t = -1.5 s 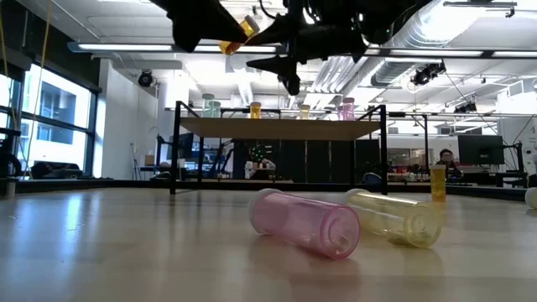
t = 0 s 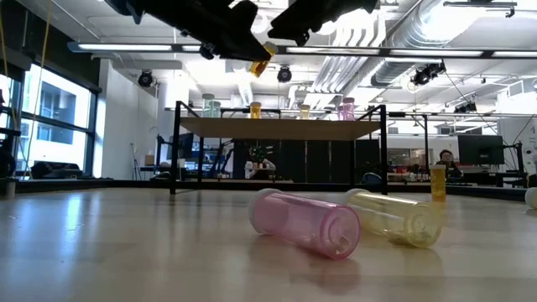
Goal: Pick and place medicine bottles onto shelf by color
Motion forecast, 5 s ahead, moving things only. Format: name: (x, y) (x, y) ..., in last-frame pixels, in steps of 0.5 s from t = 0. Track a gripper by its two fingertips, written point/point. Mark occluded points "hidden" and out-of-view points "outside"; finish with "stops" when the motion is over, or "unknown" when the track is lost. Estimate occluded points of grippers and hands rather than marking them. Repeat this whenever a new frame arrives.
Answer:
orange medicine bottle: (263, 60) (264, 56) (265, 52) (265, 50) (266, 52) (267, 58) (264, 56) (259, 82) (256, 98) (254, 105) (254, 106)
robot's left gripper: (265, 58)/(269, 57) (266, 50)/(270, 49) (267, 45)/(272, 44) (266, 46)/(271, 45) (265, 49)/(272, 47) (240, 48)/(251, 47) (208, 42)/(217, 41) (198, 55)/(207, 52) stops
robot's right gripper: (272, 27)/(269, 36) (273, 31)/(270, 41) (266, 37)/(264, 45) (265, 39)/(264, 43) (264, 39)/(264, 44) (267, 50)/(268, 54) (262, 43)/(264, 47) (257, 77)/(258, 80) (252, 94)/(254, 97) stops

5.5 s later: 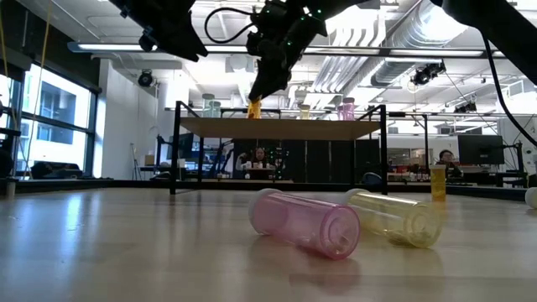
robot's right gripper: (251, 99)/(253, 101) (251, 99)/(253, 101) (253, 100)/(254, 102) (250, 98)/(253, 102) (246, 95)/(249, 99) (258, 66)/(260, 71) (295, 73)/(293, 85) (332, 104)/(332, 117) (370, 108)/(376, 116) (435, 107)/(442, 107) (477, 95)/(484, 90)

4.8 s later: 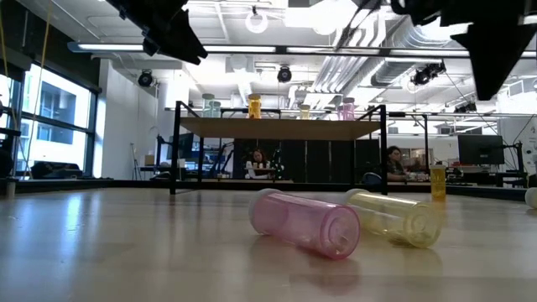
pale yellow medicine bottle: (535, 199) (535, 199) (535, 199) (535, 199) (535, 199) (535, 199) (535, 199) (535, 198) (528, 186) (487, 147) (415, 92)
robot's right gripper: (483, 100)/(490, 94) (502, 107)/(513, 102) outside outside outside outside outside outside outside (483, 157)/(493, 160) (410, 98)/(416, 103)

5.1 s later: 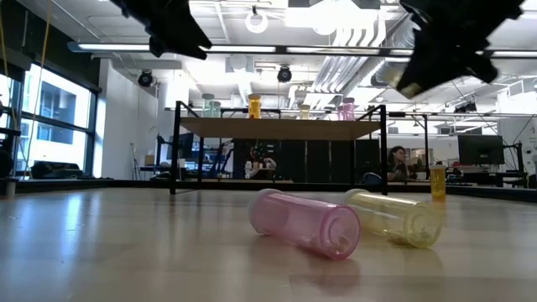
pale yellow medicine bottle: (400, 81) (348, 48) (325, 48) (316, 80) (313, 93) (310, 106) (309, 107) (308, 109) (303, 116) (300, 119) (300, 119)
robot's right gripper: (396, 92)/(402, 96) (344, 58)/(348, 63) (318, 61)/(324, 63) (310, 92)/(317, 94) (303, 106)/(309, 108) (297, 112)/(303, 113) (295, 115)/(304, 116) (294, 115)/(305, 116) (295, 90)/(306, 94) (291, 71)/(301, 73) (295, 86)/(305, 91)

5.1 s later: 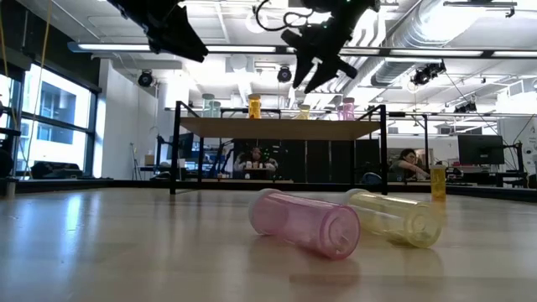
pink medicine bottle: (348, 110) (348, 110) (350, 111) (361, 116) (399, 159) (423, 186) stops
robot's left gripper: (204, 60)/(208, 55) (203, 61)/(207, 55) (203, 61)/(207, 55) (203, 61)/(207, 56) (203, 61)/(207, 56) (203, 61)/(207, 56) (202, 61)/(206, 57) (200, 48)/(208, 49) (194, 36)/(202, 40) (188, 30)/(196, 35) (184, 32)/(193, 36)
robot's right gripper: (295, 89)/(305, 94) (290, 110)/(300, 113) (290, 118)/(302, 121) (290, 118)/(303, 121) (290, 120)/(302, 123) (292, 120)/(304, 122) (295, 120)/(306, 122) (290, 94)/(302, 101) (268, 39)/(277, 51) (275, 50)/(287, 63) (291, 67)/(305, 75)

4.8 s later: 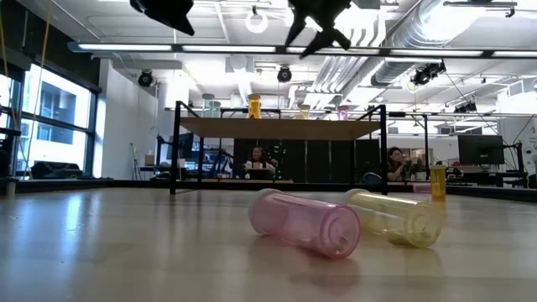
pale yellow medicine bottle: (300, 119) (300, 119) (300, 119) (301, 119) (301, 119) (302, 119) (297, 94) (291, 69) hidden hidden hidden
robot's left gripper: (185, 30)/(194, 34) (183, 35)/(192, 39) (183, 36)/(192, 40) (183, 36)/(192, 40) (181, 39)/(190, 43) (181, 40)/(189, 44) (181, 42)/(189, 46) (200, 38)/(206, 33) outside outside outside
robot's right gripper: (287, 49)/(300, 59) (290, 84)/(305, 91) (291, 101)/(307, 105) (292, 118)/(309, 121) (296, 121)/(309, 123) (298, 121)/(306, 123) (298, 108)/(304, 110) (281, 45)/(287, 49) outside outside outside

